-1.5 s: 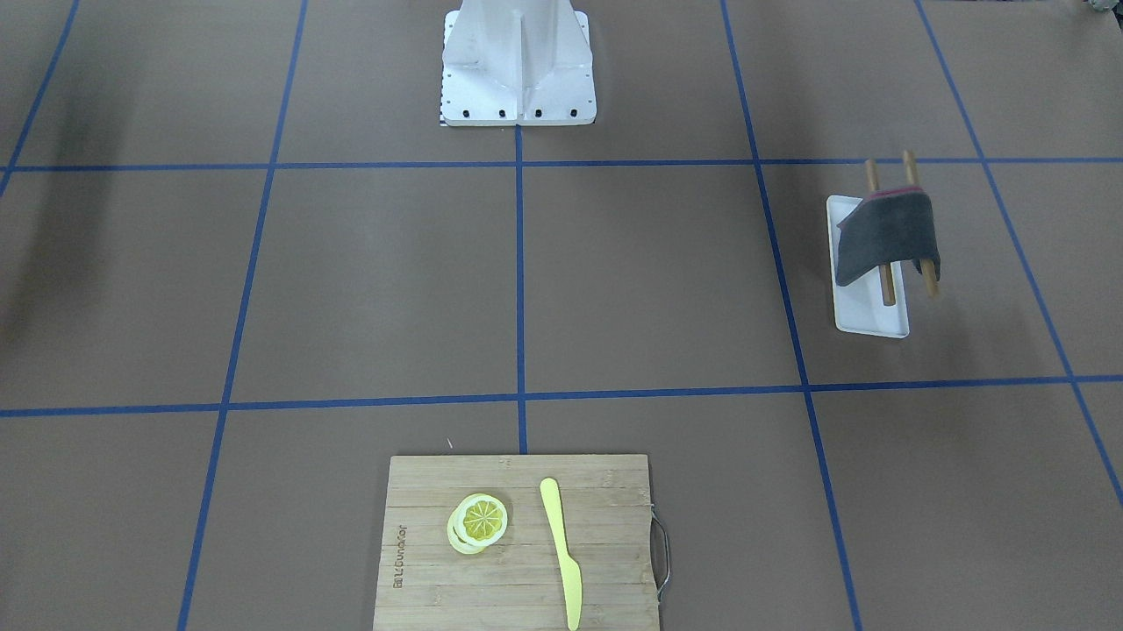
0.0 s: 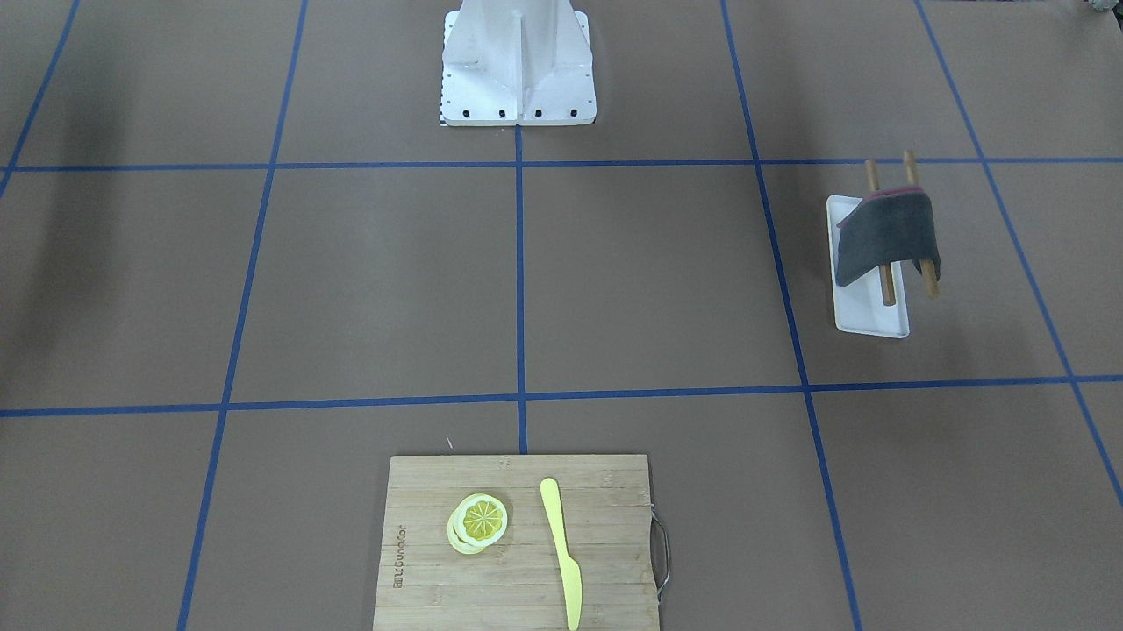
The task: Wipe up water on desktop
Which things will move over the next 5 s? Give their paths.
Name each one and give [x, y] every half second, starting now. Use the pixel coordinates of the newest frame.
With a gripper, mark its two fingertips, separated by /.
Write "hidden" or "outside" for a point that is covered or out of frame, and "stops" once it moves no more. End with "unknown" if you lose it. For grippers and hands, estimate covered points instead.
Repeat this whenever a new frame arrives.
robot's left gripper: outside outside outside [1049, 230]/[988, 205] [975, 236]/[921, 212] [941, 246]/[914, 234] [940, 250]/[915, 239] [939, 250]/[916, 240] [938, 251]/[916, 242] [935, 253]/[926, 249] [930, 248]/[928, 247]

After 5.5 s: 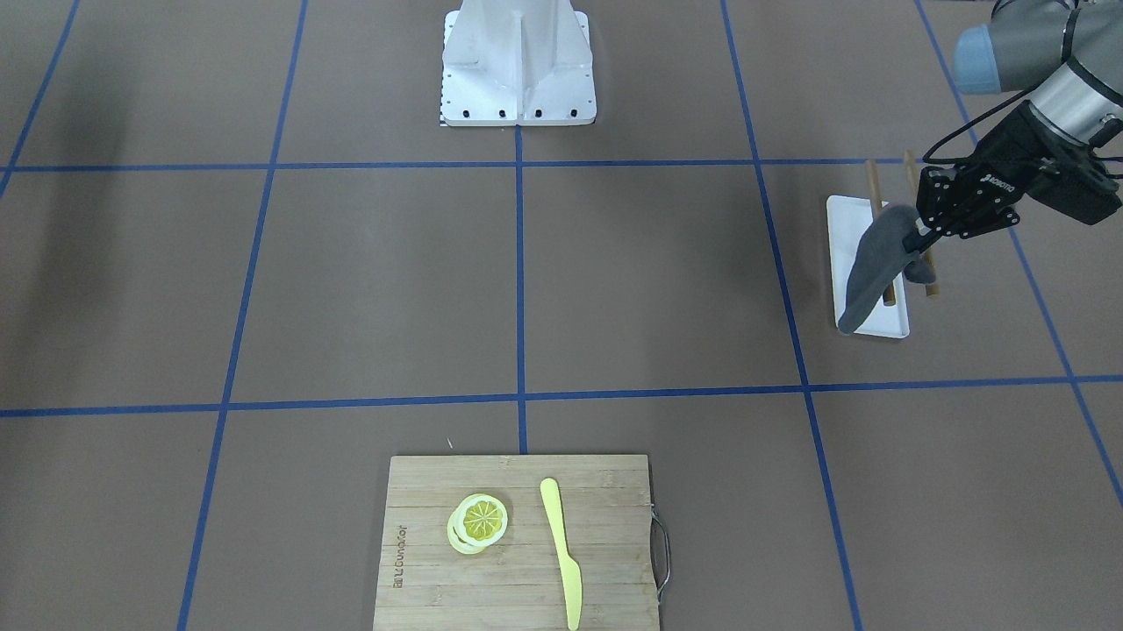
grey and pink cloth: [883, 265] [813, 281] [730, 288] [655, 272] [594, 240] [542, 199] [521, 183] [507, 175] [507, 175] [509, 177] [520, 196]
robot's left gripper: [911, 249]/[909, 249] [858, 265]/[856, 265] [769, 266]/[768, 266] [702, 262]/[701, 262] [640, 229]/[639, 229] [575, 174]/[574, 174] [545, 146]/[544, 146] [539, 142]/[538, 142] [542, 142]/[541, 141] [543, 143]/[542, 142] [562, 157]/[546, 149]
robot's right gripper: outside outside [165, 200]/[93, 258] [403, 203]/[348, 255] [505, 179]/[454, 220] [518, 186]/[467, 219] [514, 199]/[468, 228] [502, 215]/[484, 226] [491, 223]/[489, 224] stops

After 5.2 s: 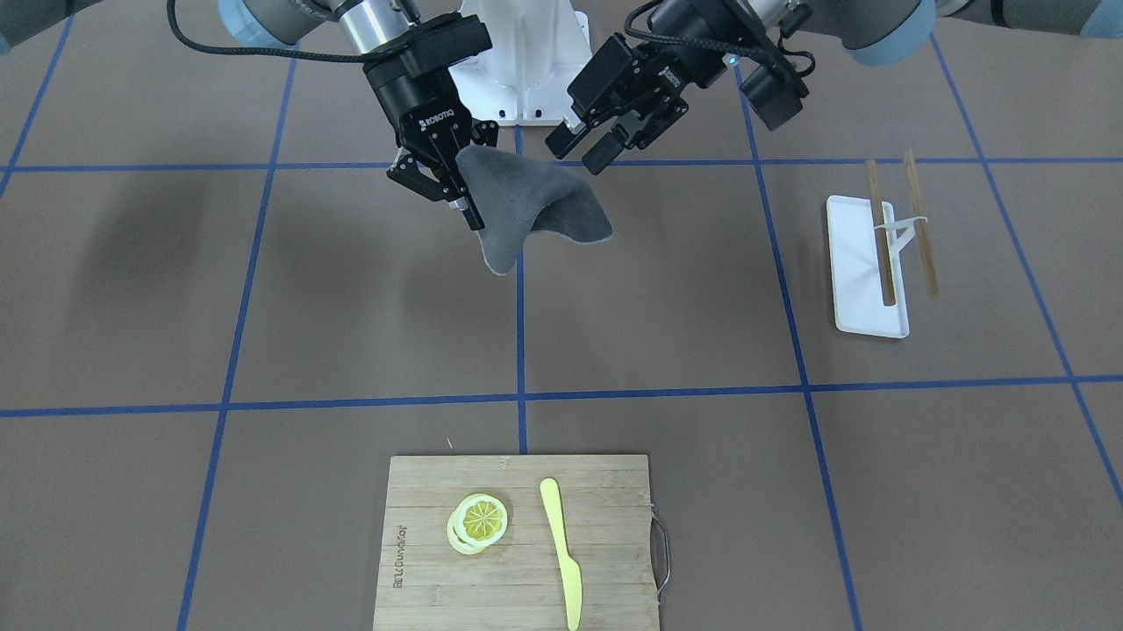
grey and pink cloth: [525, 205] [429, 262] [333, 319] [260, 354] [208, 370] [156, 383] [95, 349] [34, 315] [91, 307] [229, 315] [340, 320]
robot's left gripper: [585, 167]/[555, 152] [679, 218]/[634, 200] [827, 260]/[773, 243] [1018, 252]/[953, 236] outside/[1068, 214] outside/[1113, 178] outside stops
robot's right gripper: [485, 227]/[484, 228] [432, 263]/[429, 264] [326, 324]/[323, 325] [216, 383]/[213, 383] [174, 396]/[171, 396] [144, 381]/[142, 382] [70, 336]/[67, 336] outside outside [168, 342]/[166, 342] [371, 310]/[370, 310]

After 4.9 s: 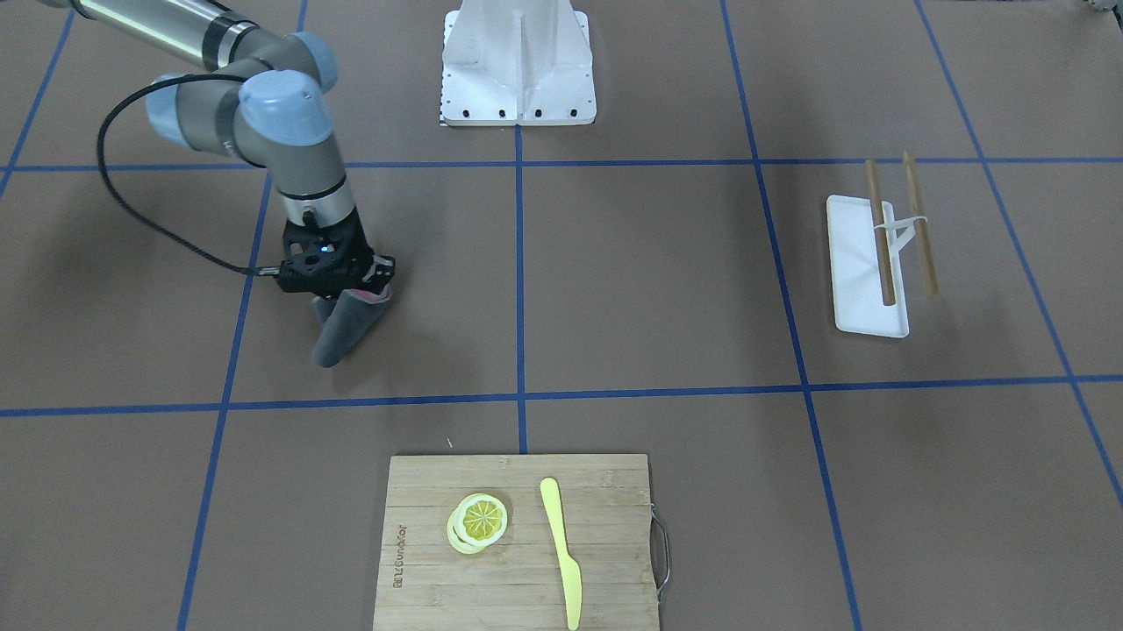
grey and pink cloth: [351, 323] [263, 300] [174, 277] [99, 263] [61, 279] [183, 283] [298, 280] [317, 256] [318, 244] [282, 256] [245, 268]
robot's right gripper: [358, 316]/[356, 316] [358, 290]/[357, 290] [217, 256]/[215, 256] [46, 249]/[44, 249] [25, 270]/[23, 270] [154, 298]/[152, 299] [339, 269]/[337, 269] [334, 230]/[332, 230] [212, 211]/[210, 211] [108, 231]/[106, 231] [134, 260]/[132, 261]

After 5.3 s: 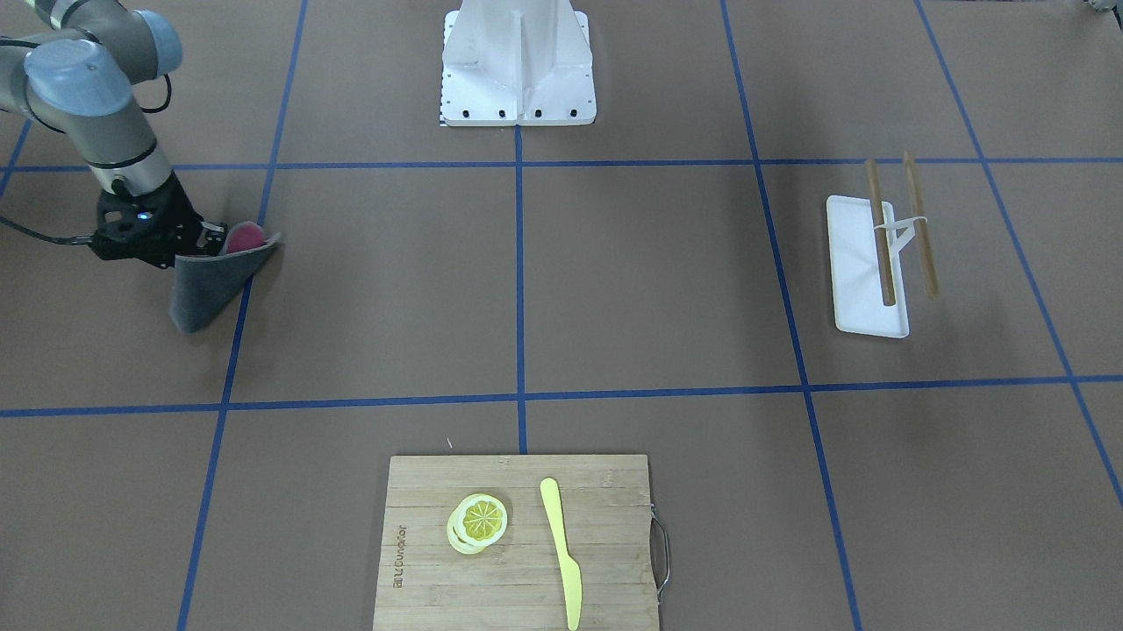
grey and pink cloth: [219, 277] [350, 267] [328, 284] [215, 318] [121, 347] hidden hidden hidden hidden hidden hidden
robot's right gripper: [204, 280]/[202, 281] [355, 269]/[354, 269] [419, 251]/[417, 251] [316, 299]/[314, 299] [80, 321]/[78, 322] outside outside outside outside outside outside

